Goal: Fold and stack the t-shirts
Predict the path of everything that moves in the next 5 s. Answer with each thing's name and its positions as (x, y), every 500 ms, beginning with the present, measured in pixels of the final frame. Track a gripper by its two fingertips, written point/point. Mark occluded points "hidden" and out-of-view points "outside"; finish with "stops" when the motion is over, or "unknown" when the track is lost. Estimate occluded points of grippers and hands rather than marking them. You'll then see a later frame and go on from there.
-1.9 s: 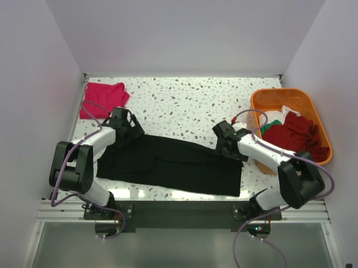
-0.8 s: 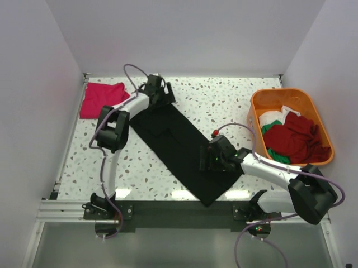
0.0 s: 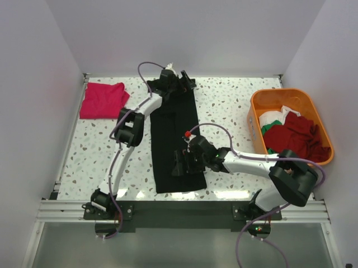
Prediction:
black t-shirt: (176, 137) (176, 137) (176, 136) (176, 136) (176, 136) (176, 137) (177, 138) (176, 127) (175, 118) (175, 115) (176, 114)
robot's left gripper: (184, 91)/(196, 86) (172, 66)/(187, 60) (149, 144)/(167, 140) (146, 181)/(164, 178) (154, 191)/(160, 190) (159, 191)/(159, 191) (159, 190)/(160, 190) (163, 166)/(163, 166) (158, 133)/(159, 133) (157, 123)/(158, 122) (158, 116)/(158, 116)
robot's right gripper: (172, 174)/(187, 171) (186, 155)/(203, 154) (199, 174)/(217, 173) (198, 182)/(213, 181) (200, 185)/(207, 185) (203, 188)/(203, 188) (203, 190)/(203, 190) (198, 161)/(198, 161) (196, 129)/(196, 129) (194, 116)/(195, 116) (195, 111)/(196, 111)

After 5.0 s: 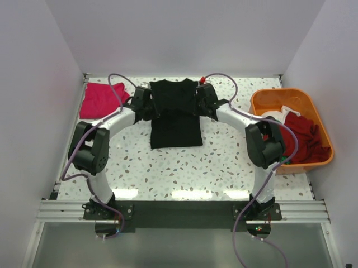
black t-shirt: (176, 114) (176, 114) (176, 114) (176, 114) (176, 115) (178, 131) (180, 142) (181, 135) (181, 129) (181, 124) (181, 122)
robot's left gripper: (158, 116)/(158, 116) (148, 118)/(164, 113) (144, 141)/(160, 136) (151, 145)/(159, 142) (155, 145)/(155, 145) (155, 163)/(156, 163) (153, 173)/(153, 173) (153, 150)/(153, 150) (153, 125)/(153, 125) (157, 108)/(157, 108) (162, 105)/(162, 105)
robot's right gripper: (195, 111)/(196, 111) (188, 108)/(205, 109) (193, 133)/(209, 136) (192, 141)/(205, 144) (196, 145)/(198, 145) (201, 164)/(201, 164) (206, 176)/(206, 176) (205, 155)/(206, 155) (206, 129)/(206, 129) (206, 111)/(206, 111) (204, 109)/(205, 109)

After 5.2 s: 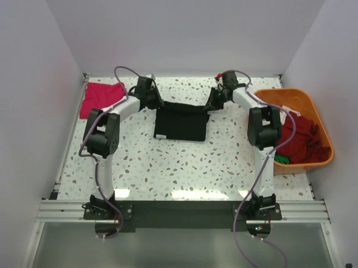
black t-shirt: (181, 122) (181, 122) (181, 122) (181, 121) (178, 120) (157, 114) (133, 103) (119, 98) (109, 95) (107, 97) (104, 97)
robot's left gripper: (162, 106)/(164, 105) (156, 107)/(171, 103) (149, 117)/(165, 114) (156, 120)/(169, 119) (161, 118)/(162, 118) (135, 105)/(136, 106) (111, 89)/(112, 89) (101, 79)/(102, 79) (91, 78)/(91, 78) (84, 88)/(91, 89) (73, 76)/(93, 74)
robot's right gripper: (204, 110)/(205, 110) (199, 103)/(213, 108) (194, 119)/(212, 118) (206, 137)/(224, 137) (210, 138)/(229, 138) (213, 140)/(232, 140) (212, 143)/(231, 142) stops

